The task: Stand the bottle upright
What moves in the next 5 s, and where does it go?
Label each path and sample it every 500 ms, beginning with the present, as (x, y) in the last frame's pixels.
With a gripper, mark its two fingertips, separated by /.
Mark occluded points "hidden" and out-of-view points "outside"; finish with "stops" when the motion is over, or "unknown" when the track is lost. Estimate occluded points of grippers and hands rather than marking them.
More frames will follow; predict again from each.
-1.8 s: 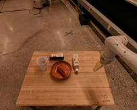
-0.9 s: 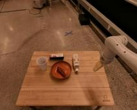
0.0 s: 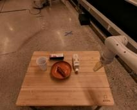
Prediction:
robot's right gripper: (105, 66)/(94, 71) (105, 66)/(94, 71) (99, 62)/(91, 71) (86, 58)/(83, 70) (83, 59)/(82, 71) (84, 62)/(83, 74) (81, 60)/(80, 72) (77, 59)/(75, 70) (75, 56)/(72, 67) (76, 55)/(73, 66) (75, 55)/(72, 66)

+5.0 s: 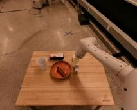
white plastic bottle: (76, 63) (76, 63) (76, 63) (76, 63) (77, 63) (79, 63) (81, 64) (82, 66) (82, 67) stops
robot's right gripper: (75, 55)/(72, 66) (71, 55)/(70, 61) (70, 56)/(69, 57) (69, 57)/(68, 57) (71, 57)/(71, 58) (76, 58)/(76, 59) (81, 59)/(81, 59) (85, 60)/(85, 61) (87, 63)/(87, 63) (89, 62)/(88, 65) (88, 57)/(86, 66)

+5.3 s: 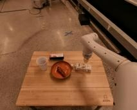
white plastic bottle: (82, 68) (82, 68) (82, 68) (82, 68) (82, 68) (81, 66) (81, 65) (80, 64) (81, 60) (80, 57) (79, 57)
robot's right gripper: (86, 57)/(84, 68) (81, 60)/(80, 71) (80, 62)/(78, 73) (81, 61)/(79, 72) (81, 62)/(80, 72) (81, 63)/(80, 70) (80, 66)/(79, 68) (79, 64)/(79, 64) (79, 60)/(78, 60) (78, 57)/(78, 58) (77, 57)/(77, 58)

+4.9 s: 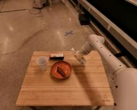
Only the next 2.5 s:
white plastic bottle: (79, 57) (80, 58) (81, 58) (82, 58) stops
robot's right gripper: (77, 57)/(77, 58) (78, 58)/(78, 58) (80, 58)/(79, 58) (81, 58)/(81, 58) stops

